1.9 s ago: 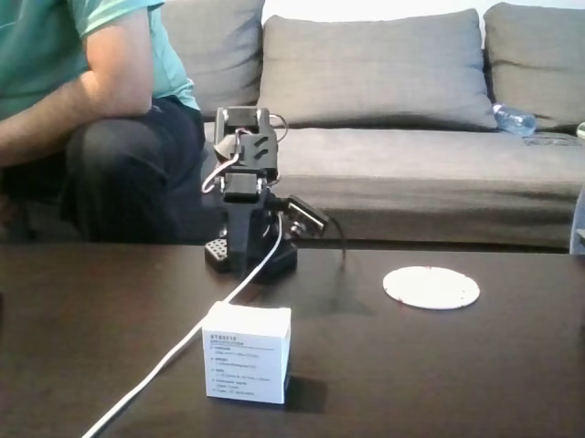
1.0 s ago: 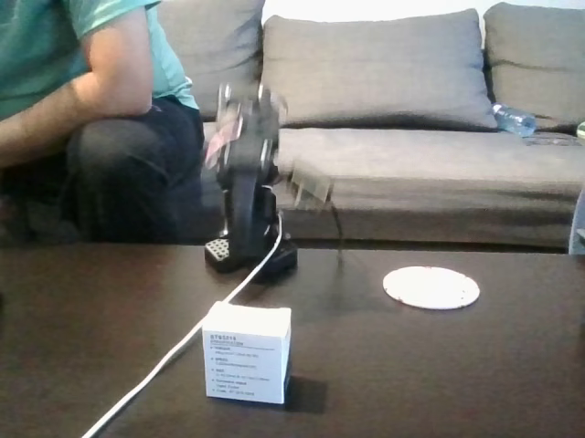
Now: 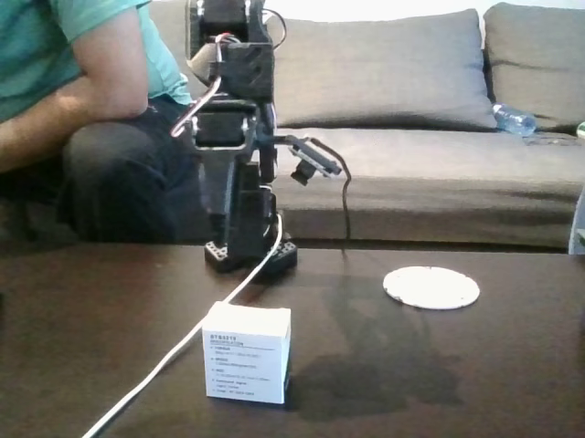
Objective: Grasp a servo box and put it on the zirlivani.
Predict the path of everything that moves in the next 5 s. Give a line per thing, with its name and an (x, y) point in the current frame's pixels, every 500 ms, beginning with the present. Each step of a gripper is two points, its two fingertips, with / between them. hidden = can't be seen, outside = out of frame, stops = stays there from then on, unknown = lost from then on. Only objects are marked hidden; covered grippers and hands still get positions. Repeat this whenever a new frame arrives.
white servo box: (248, 352) (248, 352) (248, 352) (248, 352) (248, 352) (254, 346) (292, 295) (346, 243) (395, 229) (407, 231) (408, 241)
gripper: (230, 243)/(223, 248) (218, 273)/(208, 292) (229, 279)/(222, 310) (247, 296)/(248, 329) (245, 307)/(246, 339) (229, 332)/(225, 354) (248, 299)/(249, 313) (324, 236)/(341, 239) (370, 231)/(396, 233) (389, 225)/(417, 227) (388, 248)/(414, 251)

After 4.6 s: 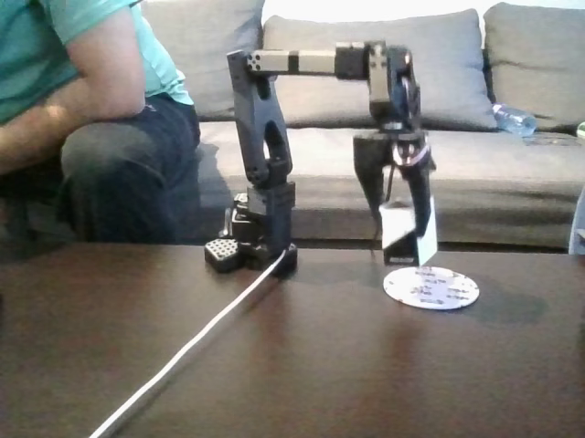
white servo box: (409, 232) (408, 243) (411, 254) (421, 245) (426, 251) (431, 256) stops
gripper: (387, 232)/(415, 234) (390, 246)/(416, 248) (395, 259)/(420, 262) (410, 248)/(435, 250) (408, 248)/(434, 250) (407, 246)/(458, 251) (405, 245)/(456, 249) (421, 213)/(475, 212) (418, 190)/(473, 187) (287, 212)/(287, 213) (262, 256)/(262, 256)

